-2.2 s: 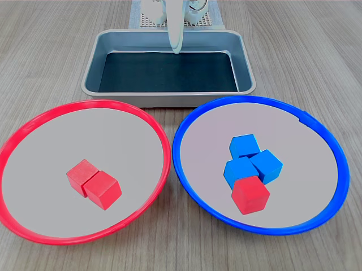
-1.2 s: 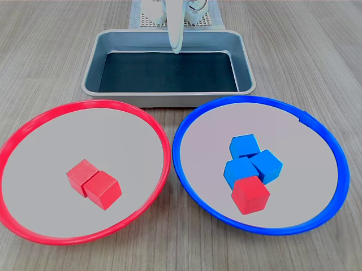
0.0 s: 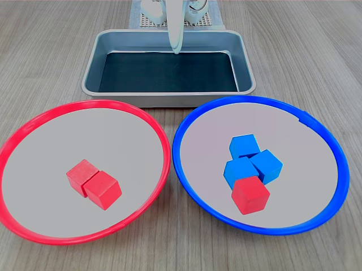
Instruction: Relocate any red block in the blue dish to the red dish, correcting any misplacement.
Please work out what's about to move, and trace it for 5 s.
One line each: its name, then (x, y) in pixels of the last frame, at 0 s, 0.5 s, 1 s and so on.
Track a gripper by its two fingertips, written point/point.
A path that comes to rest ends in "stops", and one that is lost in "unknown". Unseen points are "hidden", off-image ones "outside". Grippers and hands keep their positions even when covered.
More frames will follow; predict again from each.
red cube: (251, 195) (251, 195) (251, 195) (251, 195) (251, 195) (251, 195) (251, 195) (251, 195) (251, 195) (251, 195) (241, 160)
white robot gripper: (177, 53)/(175, 48) (176, 53)/(175, 48) (176, 38)/(176, 33) (185, 42)/(193, 37) (207, 108)/(234, 105) (226, 157)/(271, 154) (233, 178)/(281, 170) (230, 192)/(275, 181) (234, 203)/(271, 187) (238, 213)/(268, 194) (224, 177)/(260, 164)

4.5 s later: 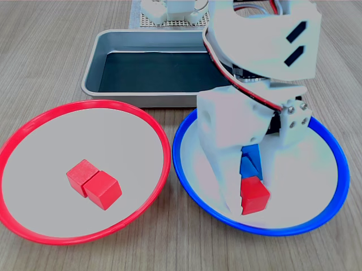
red cube: (251, 195) (241, 160) (232, 125) (197, 96) (110, 109) (110, 141) (119, 158) (117, 157) stops
white robot gripper: (238, 213)/(268, 194) (224, 177)/(260, 164) (211, 140)/(252, 135) (175, 107)/(217, 112) (98, 110)/(126, 126) (103, 138)/(122, 157) (111, 152)/(132, 172) (104, 153)/(131, 170) (115, 129)/(138, 140) (136, 88)/(150, 93) (158, 46)/(163, 46)

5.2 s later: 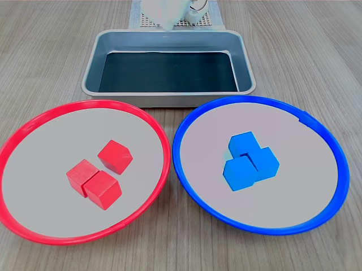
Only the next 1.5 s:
white robot gripper: (167, 30)/(168, 27) (185, 29)/(185, 21) (187, 46)/(186, 39) (186, 52)/(184, 47)

